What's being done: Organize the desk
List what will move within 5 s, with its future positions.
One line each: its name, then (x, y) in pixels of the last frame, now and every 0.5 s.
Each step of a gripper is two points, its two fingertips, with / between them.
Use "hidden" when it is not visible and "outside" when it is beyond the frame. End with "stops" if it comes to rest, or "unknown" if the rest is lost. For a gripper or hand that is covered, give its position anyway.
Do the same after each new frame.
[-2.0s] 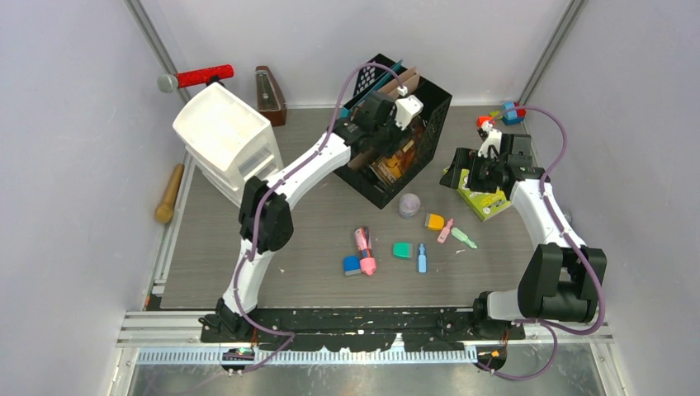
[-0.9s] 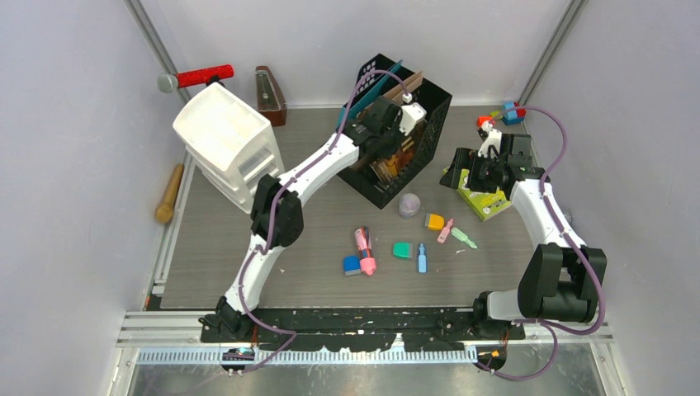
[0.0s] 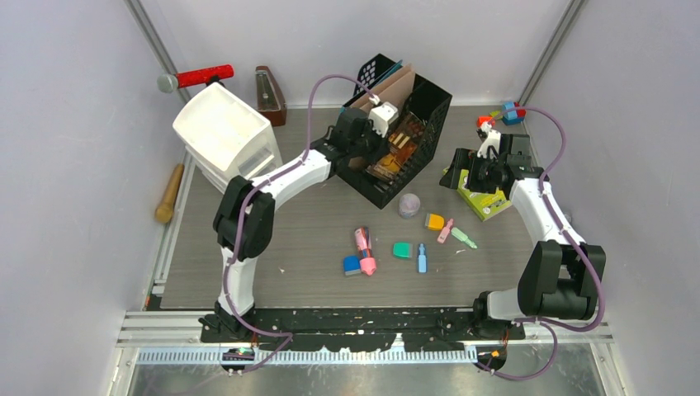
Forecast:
robot's right gripper: (442, 183)/(466, 186) (428, 172)/(450, 172) (405, 124)/(430, 114) (399, 134)/(422, 123) (397, 128)/(421, 111) (413, 133)/(427, 103) (412, 143)/(417, 116) (413, 130)/(414, 123) (414, 132)/(415, 125) (412, 135)/(412, 129) (403, 129)/(414, 102)

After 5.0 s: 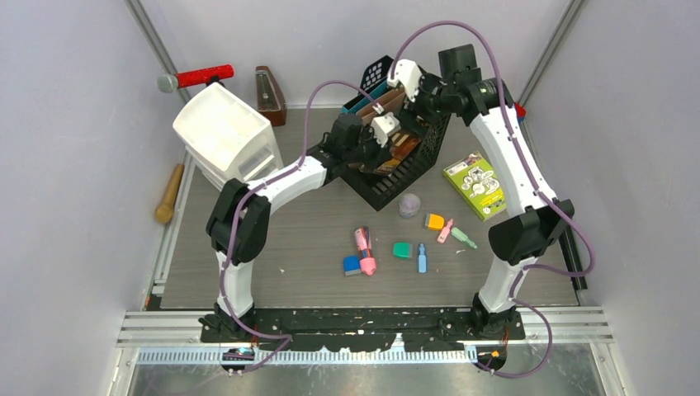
robot's left gripper: (389, 152)/(391, 155) (400, 148)/(403, 150) (405, 145)/(408, 148) (405, 143)/(413, 153) (403, 150)/(406, 152) (408, 132)/(410, 135) (406, 134)/(418, 148) (389, 136)/(407, 160) (365, 162)/(382, 187) (348, 178)/(366, 202) (341, 184)/(360, 208)
robot's right gripper: (403, 127)/(415, 100) (417, 124)/(440, 100) (423, 140)/(448, 120) (425, 149)/(449, 129) (424, 156)/(447, 137) (425, 159)/(448, 140) (437, 164)/(463, 148) (473, 170)/(503, 166) (484, 175)/(509, 175) (484, 176)/(505, 174) (482, 178)/(493, 178)

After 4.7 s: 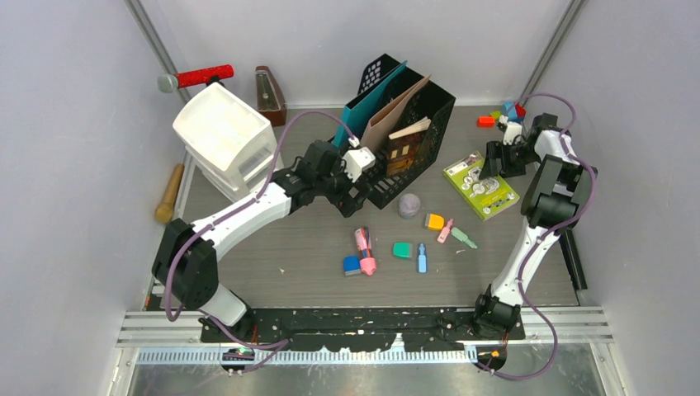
green paperback book: (481, 186) (480, 187) (477, 191) (479, 186) (474, 180) (458, 180) (443, 185) (428, 190) (407, 199) (379, 211) (369, 226)
robot's left gripper: (343, 181)/(362, 205) (339, 186)/(358, 211) (338, 188)/(358, 211) (348, 192)/(368, 212) (377, 188)/(397, 204) (401, 196)/(421, 204) (417, 191)/(432, 195) (417, 194)/(421, 195) (389, 204)/(393, 207) (361, 211)/(364, 218) (353, 230)/(354, 238)
robot's right gripper: (480, 178)/(497, 177) (487, 177)/(492, 177) (485, 186)/(490, 185) (493, 170)/(497, 170) (493, 167)/(498, 168) (477, 170)/(481, 171) (458, 176)/(460, 177) (450, 179)/(452, 180) (440, 189)/(452, 190) (420, 196)/(433, 182) (398, 227)/(403, 198)

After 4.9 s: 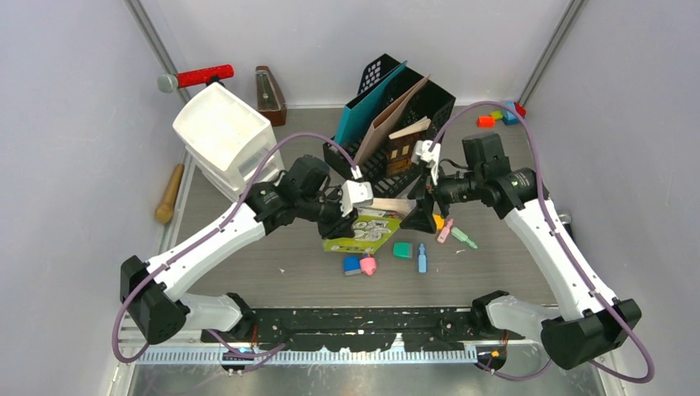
green paperback book: (368, 226) (374, 223) (380, 219) (384, 205) (387, 190) (389, 180) (385, 180) (381, 179) (376, 181) stops
robot's left gripper: (354, 226)/(355, 234) (354, 236)/(354, 243) (350, 213)/(355, 242) (332, 190)/(349, 215) (339, 176)/(351, 168) (363, 182)/(371, 161) (366, 188)/(373, 164) (363, 189)/(370, 164) (368, 193)/(375, 167) (373, 188)/(376, 172) (373, 184)/(374, 178)
robot's right gripper: (401, 224)/(408, 197) (386, 230)/(387, 220) (395, 223)/(397, 216) (412, 211)/(414, 203) (418, 190)/(422, 181) (409, 189)/(413, 179) (410, 191)/(413, 181) (406, 185)/(410, 175) (398, 189)/(401, 179) (397, 192)/(400, 182) (391, 208)/(393, 194)

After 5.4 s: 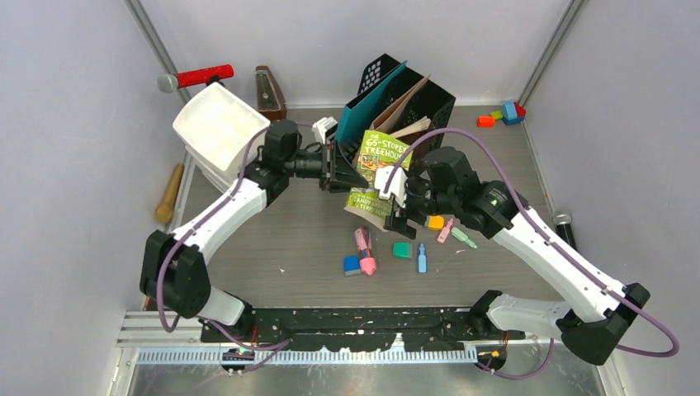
green paperback book: (377, 179) (362, 198) (350, 215) (353, 230) (359, 237) (363, 234) (365, 230) (368, 230) (367, 229) (371, 207) (390, 158)
robot's left gripper: (367, 188)/(369, 184) (339, 204)/(341, 209) (325, 215)/(327, 223) (330, 223)/(331, 231) (338, 232)/(337, 240) (343, 228)/(343, 236) (358, 217)/(358, 231) (363, 218)/(363, 229) (365, 222)/(365, 229) (360, 198)/(362, 204) (380, 141)/(384, 146)
robot's right gripper: (385, 226)/(390, 193) (402, 190)/(420, 161) (398, 210)/(406, 177) (386, 242)/(385, 207) (384, 243)/(382, 213) (387, 234)/(386, 225) (387, 230)/(387, 222) (389, 230)/(390, 222) (390, 231)/(392, 215) (404, 193)/(421, 168) (431, 163)/(458, 147)

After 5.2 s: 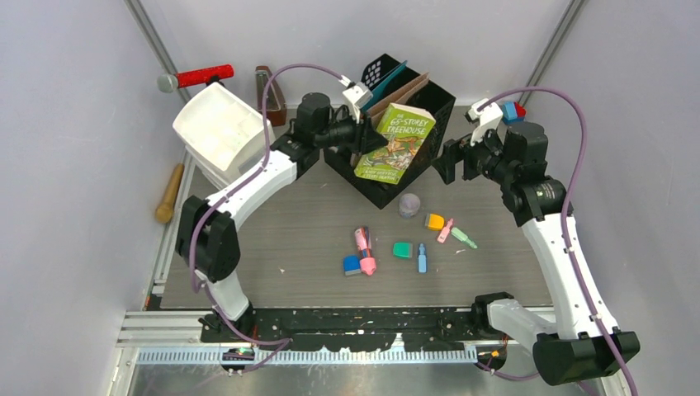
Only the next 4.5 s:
green paperback book: (395, 143) (399, 128) (403, 130) (406, 132) (408, 135) (407, 140) stops
brown book: hidden (409, 145) hidden hidden hidden hidden hidden (416, 131) stops
black mesh file rack: (392, 131) (394, 129) (396, 126) (398, 122) stops
tan folder: (389, 117) (386, 111) (388, 106) (390, 102) stops
robot's left gripper: (384, 136)/(388, 140) (388, 123)/(393, 127) (389, 114)/(394, 117) (399, 130)/(403, 133) (401, 131)/(406, 135) (404, 135)/(412, 145) (404, 138)/(408, 143) (407, 133)/(411, 137) (411, 130)/(415, 134) (419, 121)/(424, 126)

